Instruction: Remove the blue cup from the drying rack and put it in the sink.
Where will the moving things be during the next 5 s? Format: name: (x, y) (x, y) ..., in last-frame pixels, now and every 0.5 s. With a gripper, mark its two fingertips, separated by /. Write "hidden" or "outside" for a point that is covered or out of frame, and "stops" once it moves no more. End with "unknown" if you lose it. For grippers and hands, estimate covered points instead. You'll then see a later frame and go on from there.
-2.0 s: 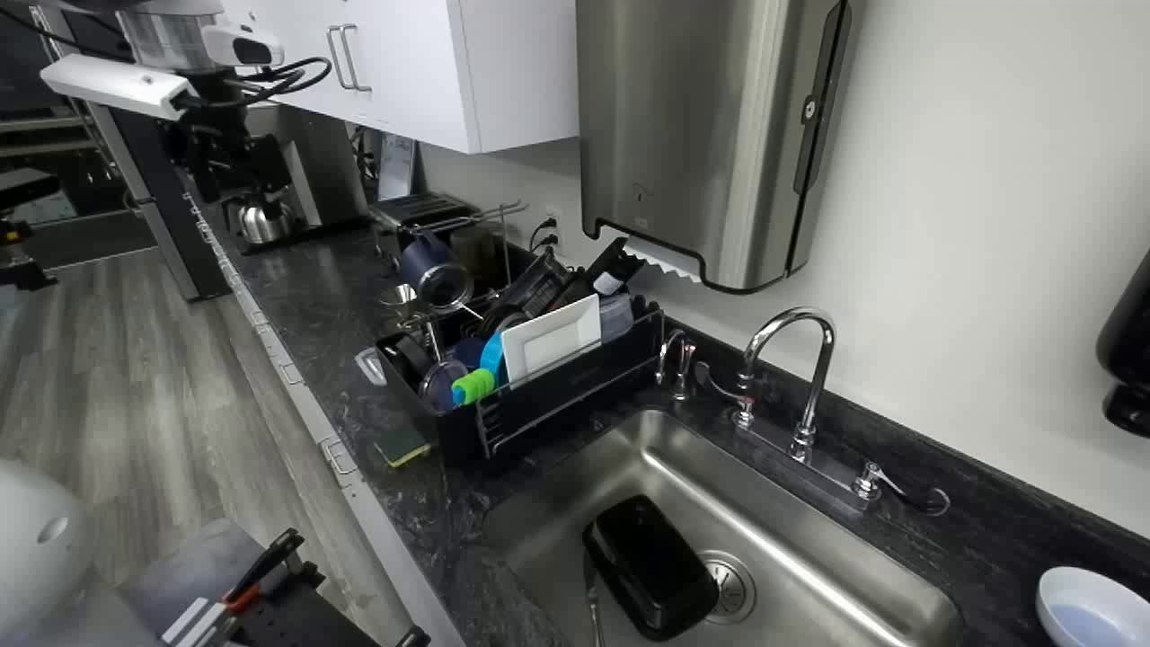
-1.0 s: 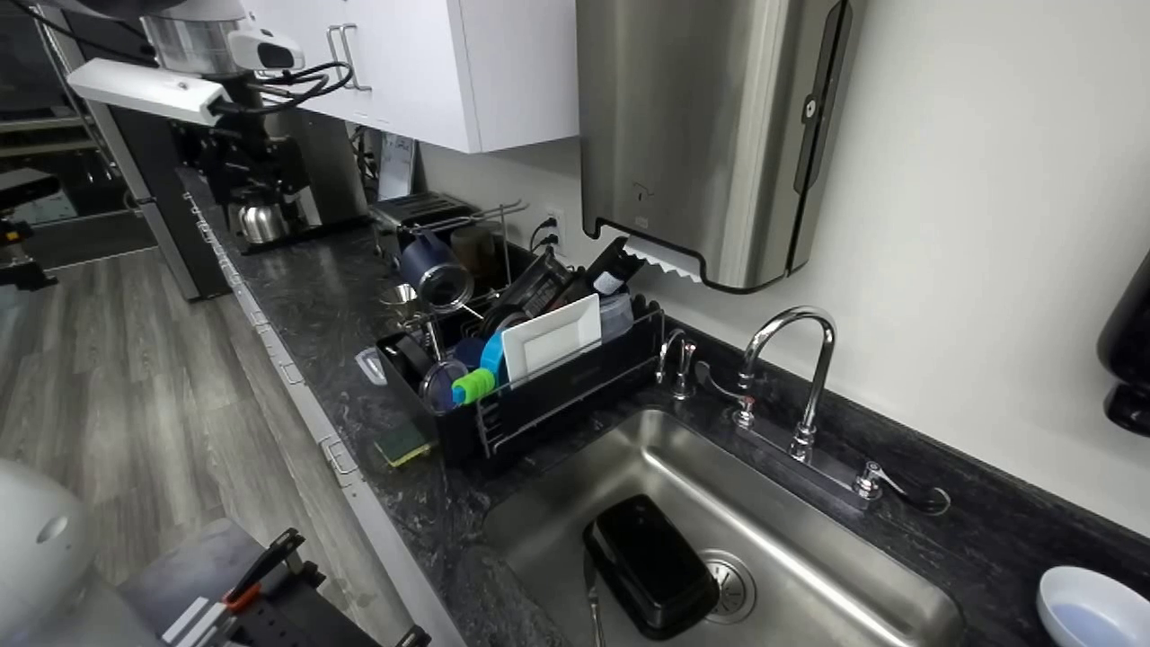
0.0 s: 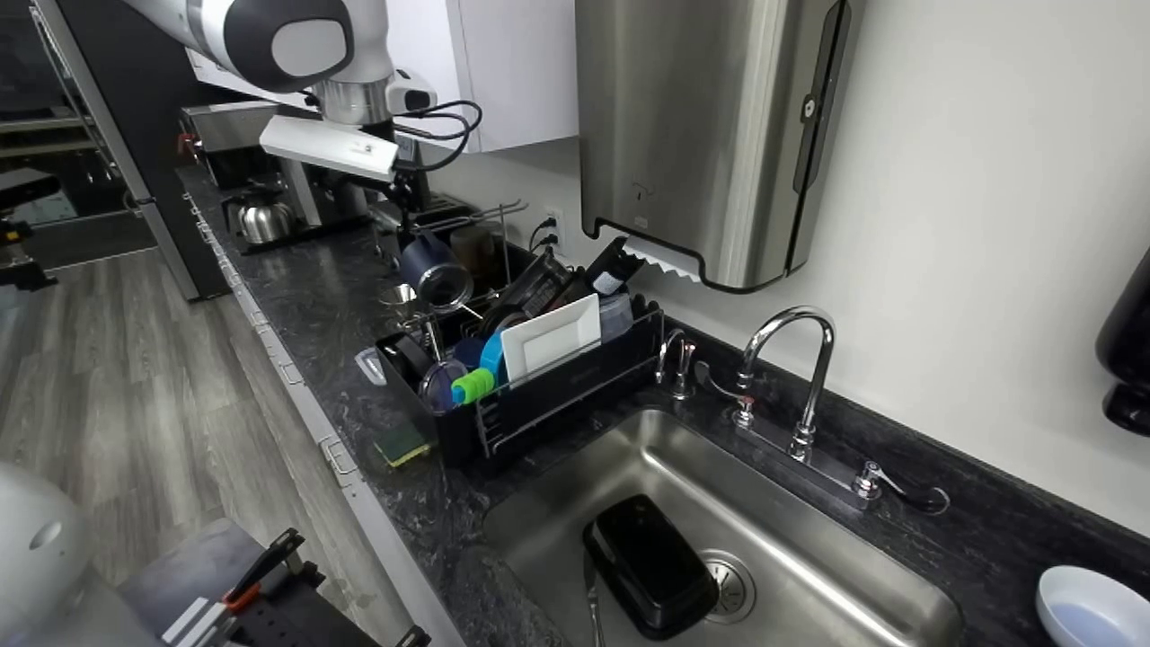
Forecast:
gripper: (410, 227)/(350, 215) (418, 221)/(353, 209) (422, 222)/(358, 206) (422, 221)/(357, 205) (432, 225)/(368, 210) (447, 234)/(385, 226) (417, 236)/(355, 230) (421, 247)/(359, 239) (426, 252)/(364, 244) (424, 265)/(363, 260) (435, 259)/(376, 258)

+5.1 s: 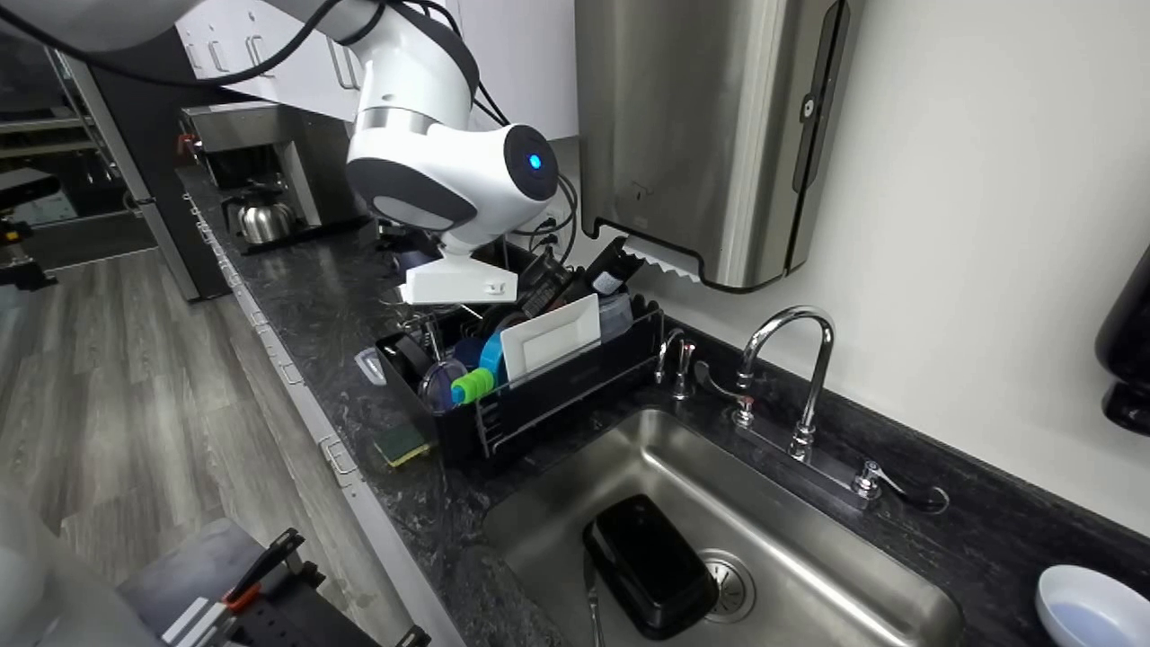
dark blue metal cup: (435, 271) (435, 271) (435, 271) (435, 271) (434, 272) (430, 274) (423, 271) (417, 274) (424, 286) (431, 298) (440, 298)
gripper: (436, 256)/(378, 255) (442, 249)/(385, 251) (456, 253)/(402, 259) (466, 254)/(414, 260) (462, 253)/(417, 258) (447, 254)/(429, 256) (442, 251)/(433, 252) (413, 241)/(403, 242) (403, 248)/(393, 250) (432, 265)/(421, 268) (441, 262)/(430, 264)

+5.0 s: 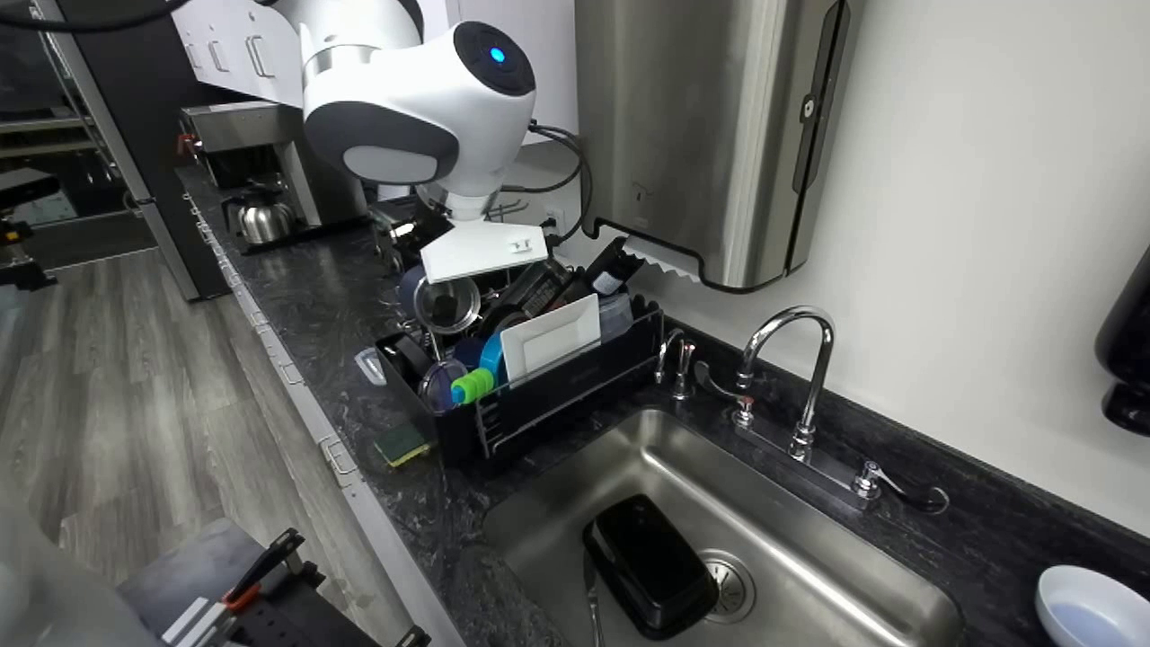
dark blue metal cup: (440, 298) (466, 309) (507, 334) (539, 357) (581, 401) (631, 455) (692, 503) (710, 502) (710, 499) (715, 516) (730, 552)
gripper: (441, 262)/(430, 264) (467, 270)/(456, 272) (507, 294)/(495, 296) (540, 311)/(528, 313) (581, 357)/(568, 359) (637, 407)/(623, 408) (700, 451)/(685, 451) (721, 451)/(707, 450) (721, 448)/(707, 447) (718, 457)/(704, 456) (736, 496)/(721, 496)

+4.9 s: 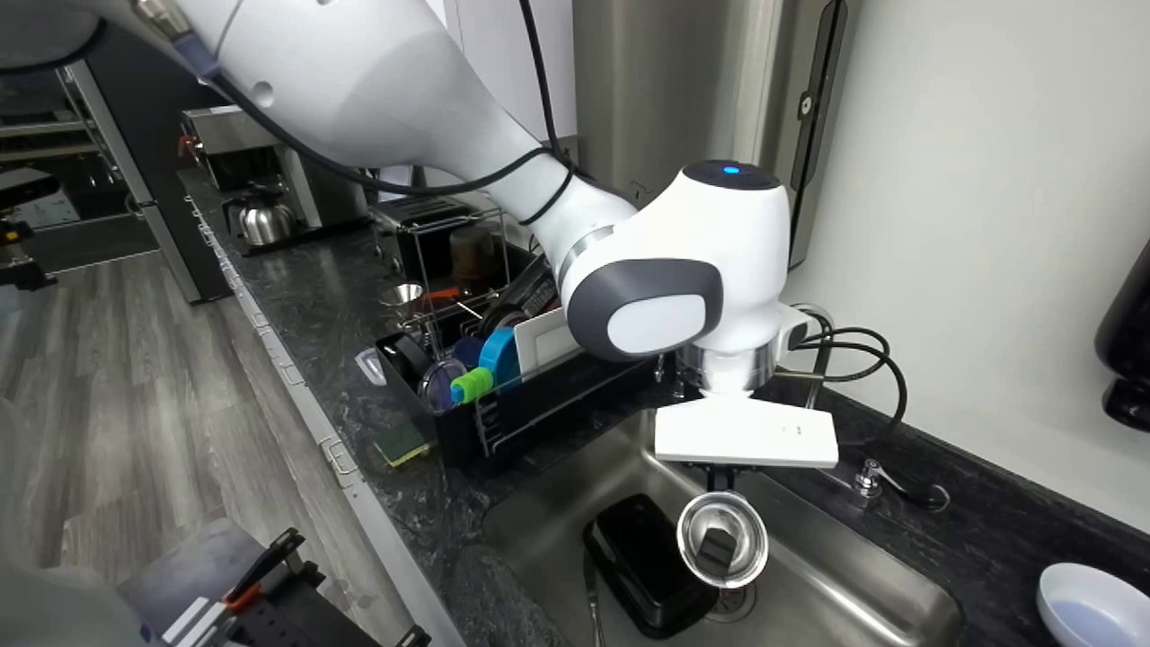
dark blue metal cup: (722, 539) (752, 587) (778, 625) (795, 643) hidden hidden hidden hidden hidden hidden hidden
gripper: (731, 488)/(716, 487) (756, 528)/(741, 528) (782, 575)/(767, 575) (799, 613)/(784, 613) (807, 640)/(793, 641) outside outside outside outside outside outside

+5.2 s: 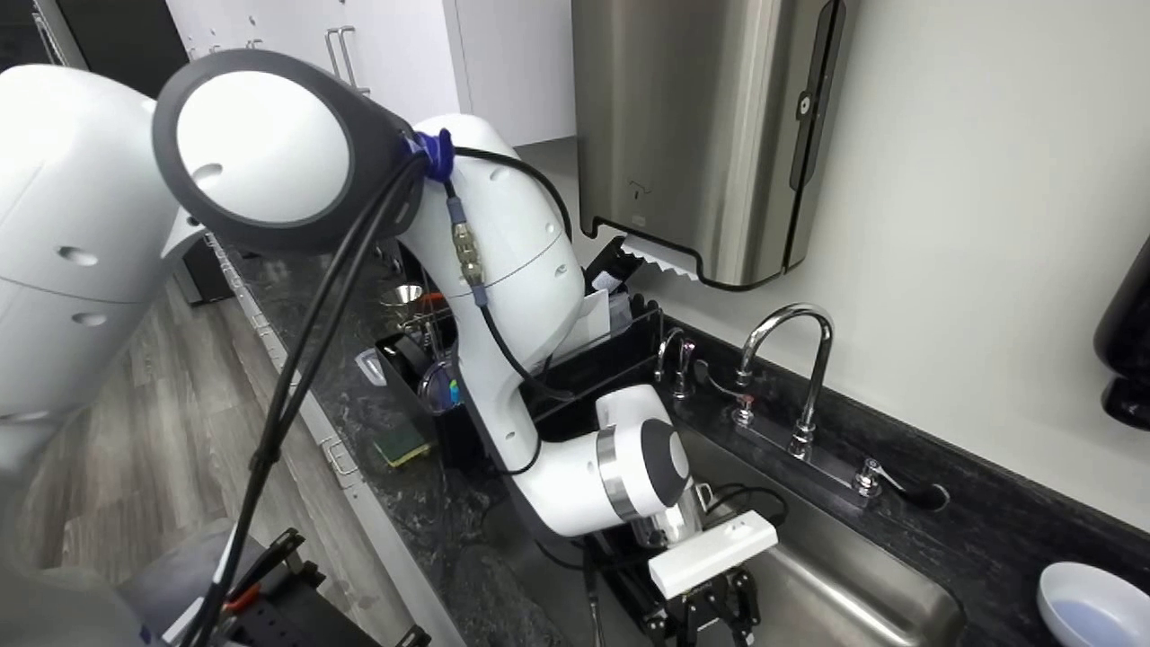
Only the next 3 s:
gripper: outside (746, 618)/outside (739, 565)/(668, 586) (726, 536)/(648, 543) (718, 467)/(637, 459) (727, 414)/(647, 388) (734, 378)/(662, 337)

